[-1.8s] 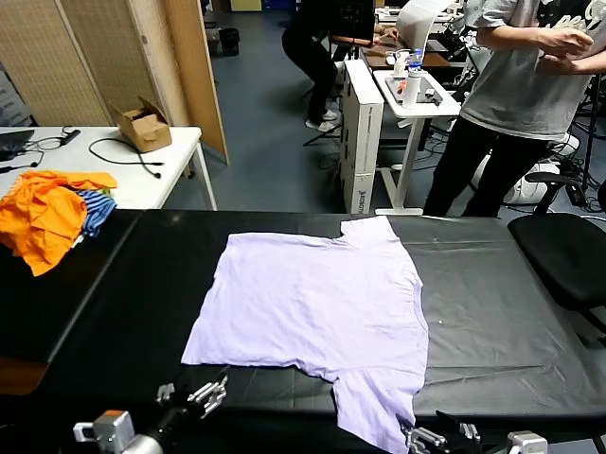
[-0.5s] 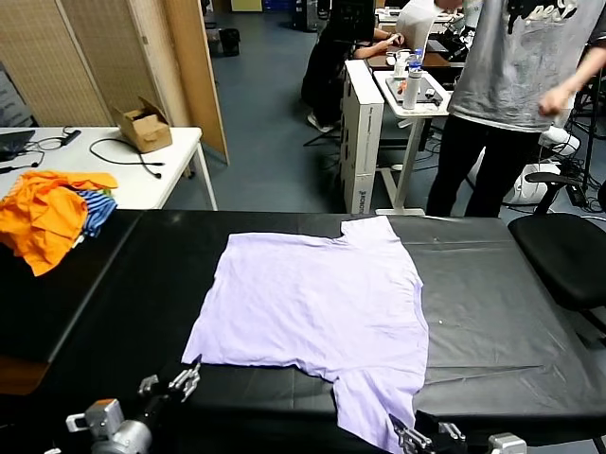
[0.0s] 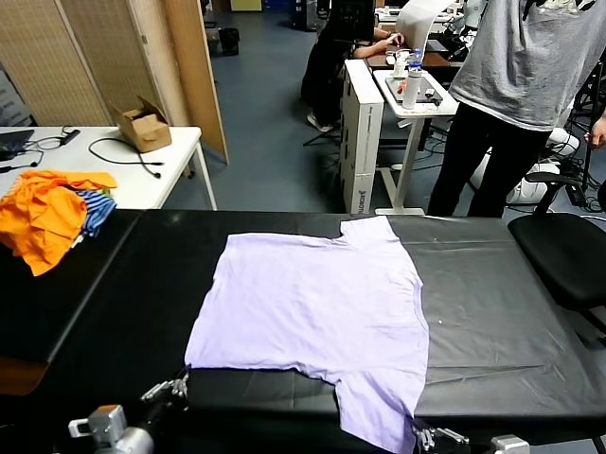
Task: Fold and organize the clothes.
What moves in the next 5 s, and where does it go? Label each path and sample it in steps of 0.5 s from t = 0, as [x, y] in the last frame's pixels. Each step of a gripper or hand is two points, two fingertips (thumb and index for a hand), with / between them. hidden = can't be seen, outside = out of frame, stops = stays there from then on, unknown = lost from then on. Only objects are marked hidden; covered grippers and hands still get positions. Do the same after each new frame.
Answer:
lavender T-shirt: [321, 310] [317, 321] [314, 307] [312, 296] [314, 294] [314, 293] [313, 293] [312, 295] [307, 305] [302, 316] [300, 320]
robot's left gripper: [184, 374]/[188, 374] [190, 337]/[193, 336] [190, 314]/[193, 313] [203, 307]/[207, 306] [204, 304]/[207, 303] [194, 312]/[212, 308] [185, 332]/[221, 325] [182, 333]/[218, 326] [185, 343]/[189, 342] [168, 372]/[172, 371] [156, 371]/[189, 366]
robot's right gripper: [406, 423]/[402, 424] [398, 356]/[395, 356] [405, 313]/[402, 313] [396, 301]/[393, 301] [395, 296]/[392, 297] [414, 309]/[385, 314] [424, 333]/[388, 342] [410, 345]/[399, 348] [408, 362]/[404, 363] [404, 378]/[401, 379] [427, 373]/[387, 385]

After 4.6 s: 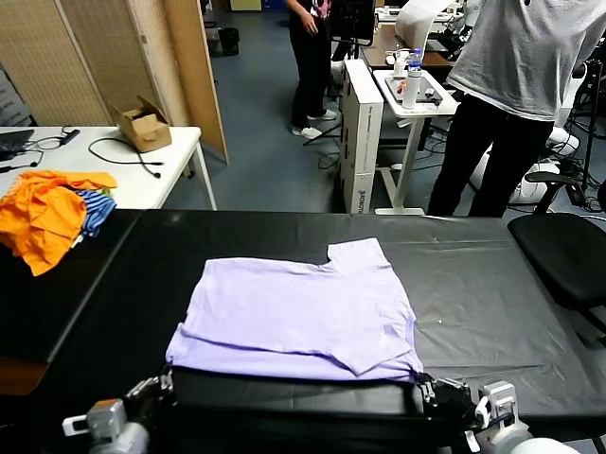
robot's left gripper: [168, 373]/[172, 372] [154, 368]/[195, 363] [180, 315]/[216, 310] [203, 277]/[235, 273] [198, 261]/[229, 257] [196, 261]/[226, 256] [199, 265]/[229, 261] [208, 264]/[220, 263] [212, 259]/[215, 258] [208, 262]/[211, 262] [202, 271]/[205, 271]
robot's right gripper: [406, 379]/[401, 380] [427, 363]/[387, 375] [430, 293]/[394, 297] [418, 257]/[385, 259] [403, 249]/[372, 251] [395, 253]/[365, 255] [390, 259]/[366, 260] [378, 262]/[374, 262] [376, 257]/[374, 258] [388, 245]/[385, 245] [399, 277]/[396, 277]

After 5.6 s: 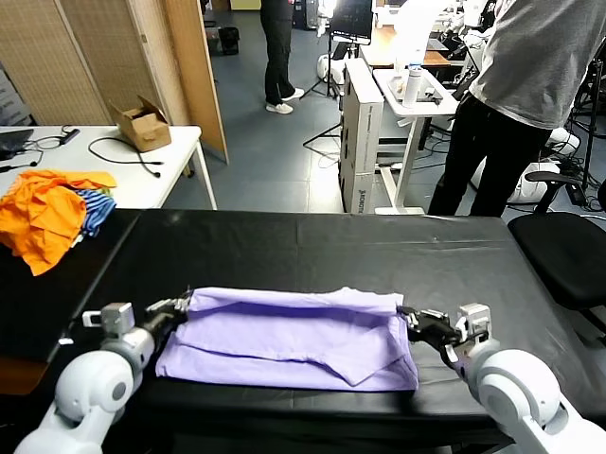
robot's left gripper: [194, 302]/[198, 302] [189, 317]/[193, 317] [175, 322]/[198, 321] [162, 301]/[198, 294] [176, 309]/[210, 302] [177, 315]/[211, 308] [196, 305]/[200, 305] [187, 299]/[201, 298] [159, 316]/[194, 308] [166, 331]/[201, 322] [188, 329]/[197, 327]
robot's right gripper: [393, 319]/[390, 320] [391, 345]/[388, 346] [396, 346]/[379, 353] [419, 315]/[383, 321] [421, 299]/[386, 301] [411, 306]/[383, 308] [403, 300]/[399, 300] [408, 304]/[385, 305] [417, 306]/[382, 309] stops

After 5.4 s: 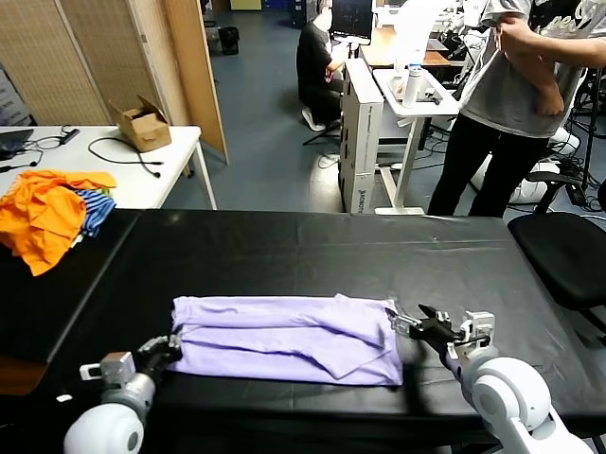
lavender T-shirt: [285, 340] [272, 337] [259, 333] [249, 331] [256, 332] [258, 333] stops
human hand on the left: [561, 109]/[555, 114] [566, 110]/[560, 115] [571, 111]/[566, 116] [576, 112]/[570, 118] [578, 112]/[572, 119] [576, 113]/[571, 119] [575, 113]/[569, 119] [571, 115]/[565, 121] [556, 124]/[550, 130] [534, 138]/[527, 145] [514, 140]/[508, 147]
human hand on the right: [505, 19]/[497, 27] [506, 17]/[499, 26] [508, 15]/[500, 25] [509, 13]/[502, 24] [509, 14]/[501, 25] [507, 14]/[499, 26] [506, 14]/[498, 25] [506, 14]/[498, 25] [505, 15]/[497, 25] [505, 15]/[498, 26] [492, 16]/[484, 27]
robot's left gripper: [167, 317]/[172, 316] [104, 300]/[110, 300] [188, 312]/[194, 312] [251, 311]/[256, 310] [276, 316]/[281, 315] [282, 317]/[298, 316] [243, 299]/[281, 298] [230, 309]/[269, 307] [224, 308]/[263, 307] [213, 304]/[252, 302] [194, 310]/[229, 302]
robot's right gripper: [416, 304]/[381, 307] [411, 309]/[374, 313] [408, 328]/[371, 332] [408, 337]/[370, 341] [407, 339]/[370, 343] [391, 334]/[355, 341] [358, 322]/[324, 334] [316, 336]/[285, 363] [299, 352]/[282, 371] [308, 367]/[304, 370] [342, 340]/[309, 364]

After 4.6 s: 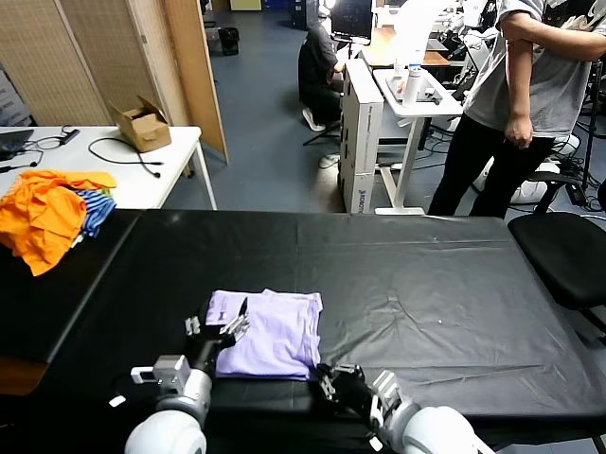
lavender T-shirt: [260, 336] [260, 336] [260, 336] [254, 334] [245, 331] [207, 321] [149, 309] [168, 314] [205, 323] [219, 327] [225, 329]
human hand on the left: [529, 141]/[523, 148] [510, 140]/[504, 147] [491, 139]/[486, 146] [487, 140]/[482, 147] [487, 142]/[482, 150] [487, 142]/[481, 150] [486, 141]/[480, 149] [489, 141]/[483, 149] stops
human hand on the right: [506, 15]/[498, 26] [488, 16]/[480, 27] [470, 18]/[462, 28] [468, 18]/[460, 28] [470, 17]/[461, 28] [471, 16]/[462, 27] [472, 14]/[464, 24] stops
robot's left gripper: [213, 303]/[251, 301] [188, 313]/[222, 305] [190, 324]/[222, 313] [200, 331]/[229, 319] [212, 321]/[215, 320] [154, 297]/[159, 297] [82, 266]/[88, 266] [193, 302]/[198, 302] [268, 314]/[278, 315] [225, 280]/[268, 291] [218, 284]/[261, 294]
robot's right gripper: [312, 363]/[303, 371] [349, 337]/[315, 359] [360, 330]/[326, 350] [361, 329]/[326, 348] [361, 329]/[326, 348] [365, 328]/[330, 346] [365, 329]/[330, 346] [368, 335]/[332, 352] [362, 337]/[327, 352] [327, 347]/[297, 357] [294, 349]/[265, 357]

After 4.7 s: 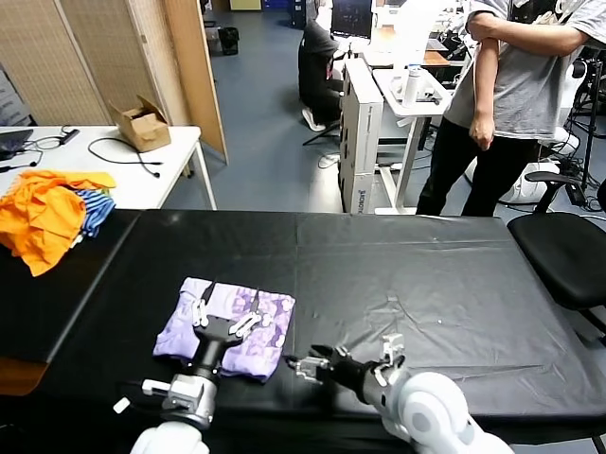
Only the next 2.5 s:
lavender T-shirt: [225, 329] [225, 329] [247, 329] [273, 328] [278, 328] [278, 328]
robot's left gripper: [219, 281]/[262, 292] [215, 284]/[258, 295] [205, 279]/[250, 289] [195, 284]/[239, 288] [194, 292]/[236, 292] [185, 320]/[228, 320]
robot's right gripper: [311, 348]/[281, 358] [281, 355]/[262, 359] [298, 349]/[296, 349] [344, 326]/[331, 329] [377, 327]/[342, 339] [424, 324]/[382, 333]

